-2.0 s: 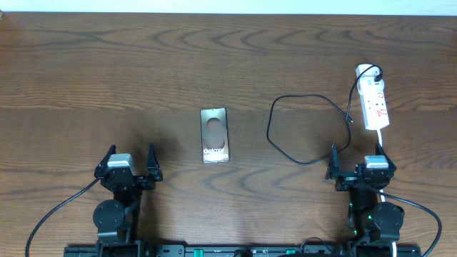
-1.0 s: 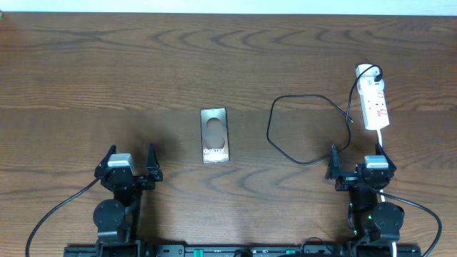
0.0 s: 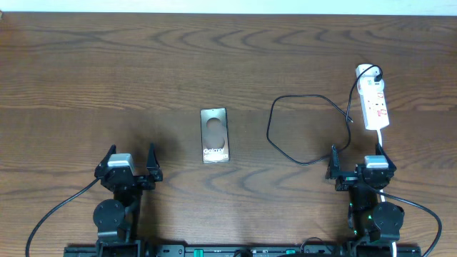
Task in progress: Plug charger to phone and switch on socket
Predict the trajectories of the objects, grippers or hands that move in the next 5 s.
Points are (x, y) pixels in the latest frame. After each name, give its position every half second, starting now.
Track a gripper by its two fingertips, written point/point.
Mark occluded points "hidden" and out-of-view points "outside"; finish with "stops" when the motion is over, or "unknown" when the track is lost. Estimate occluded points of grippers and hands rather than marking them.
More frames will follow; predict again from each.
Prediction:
robot's left gripper: (117, 147)/(151, 145) (117, 147)/(151, 145) (117, 147)/(152, 145) (121, 148)/(153, 144) (129, 147)/(160, 146) (136, 149)/(166, 148) (142, 136)/(172, 134) (172, 131)/(205, 133) (189, 126)/(222, 131) (192, 130)/(223, 132) (201, 133)/(233, 134)

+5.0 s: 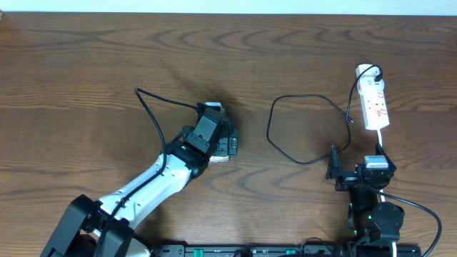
robot's left gripper: (201, 133)/(233, 134) (202, 134)/(233, 134) (194, 131)/(226, 130) (198, 131)/(229, 130) (199, 133)/(230, 132) (199, 133)/(230, 132) (200, 134)/(227, 133) (198, 135)/(224, 132) (197, 135)/(228, 133) (190, 135)/(220, 133) (192, 122)/(224, 121)

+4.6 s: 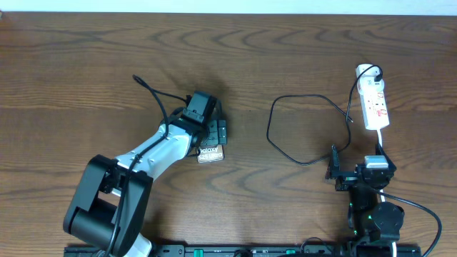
robot's left gripper: (191, 134)/(222, 132) (193, 119)/(225, 118) (185, 124)/(217, 123) (186, 124)/(219, 119) (187, 130)/(219, 126) (188, 133)/(219, 129) (195, 137)/(225, 134) (194, 138)/(224, 133) (194, 137)/(222, 132) stops

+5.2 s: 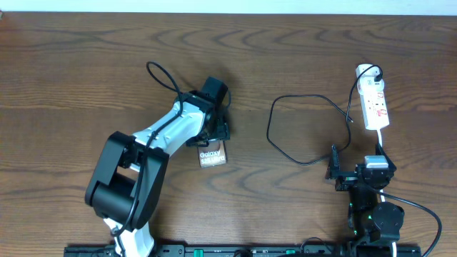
Galaxy smartphone: (210, 139) (222, 137) (234, 135) (247, 135) (255, 135) (253, 134) (249, 133) (246, 133) (239, 132) stops
robot's left gripper: (199, 139)/(222, 135) (215, 140)/(238, 133) (229, 138)/(248, 124) (244, 141)/(260, 123) (250, 143)/(263, 123) (249, 142)/(262, 122) (249, 142)/(262, 122) (243, 139)/(258, 121) (233, 135)/(250, 118) stops
robot's right gripper: (334, 146)/(374, 145) (334, 146)/(374, 145) (334, 146)/(374, 145) (334, 146)/(374, 145) (334, 146)/(374, 145) (334, 146)/(374, 145) (334, 146)/(374, 145) (334, 146)/(374, 145) (337, 145)/(378, 146) (318, 149)/(337, 148) (315, 151)/(330, 150)

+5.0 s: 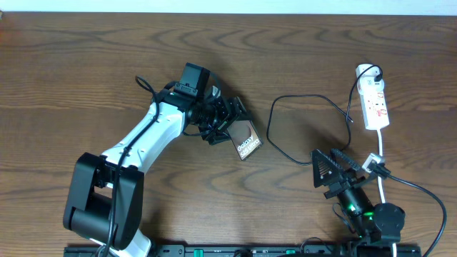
Galaxy smartphone: (239, 132) (239, 132) (239, 132) (239, 132) (239, 132) (238, 133) (244, 136) (258, 139) (262, 141) (237, 127) (214, 139)
robot's left gripper: (233, 134)/(249, 118) (233, 134)/(249, 118) (233, 134)/(249, 118) (233, 134)/(249, 118) (233, 134)/(249, 118) (233, 134)/(250, 118) (233, 134)/(251, 117) (200, 127)/(214, 106) (175, 146)/(196, 135) (174, 155)/(193, 134) (181, 153)/(190, 129)
robot's right gripper: (315, 151)/(330, 150) (320, 139)/(344, 147) (281, 157)/(308, 163) (247, 164)/(277, 163) (235, 146)/(260, 145) (241, 145)/(243, 144) (241, 147)/(242, 147) (263, 151)/(263, 151) (272, 156)/(272, 156) (238, 137)/(238, 137) (218, 148)/(218, 148)

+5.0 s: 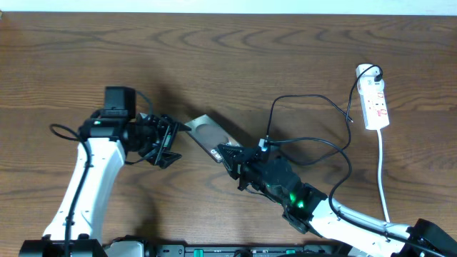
Galaxy smartphone: (214, 139) (212, 137) (212, 133) (210, 133) (203, 131) (193, 140) (185, 148) stops
robot's left gripper: (181, 153)/(190, 129) (200, 147)/(206, 128) (206, 132)/(208, 124) (209, 128)/(209, 127) (195, 124)/(196, 123) (176, 133)/(177, 132) (178, 137)/(179, 136) (180, 139)/(181, 138) stops
robot's right gripper: (218, 148)/(218, 148) (215, 146)/(215, 146) (218, 141)/(218, 141) (219, 135)/(217, 141) (214, 138)/(213, 149) (228, 136)/(248, 138) (283, 123)/(311, 138) (301, 120)/(328, 138) (297, 96)/(319, 114) (312, 93)/(321, 110) (321, 91)/(327, 105)

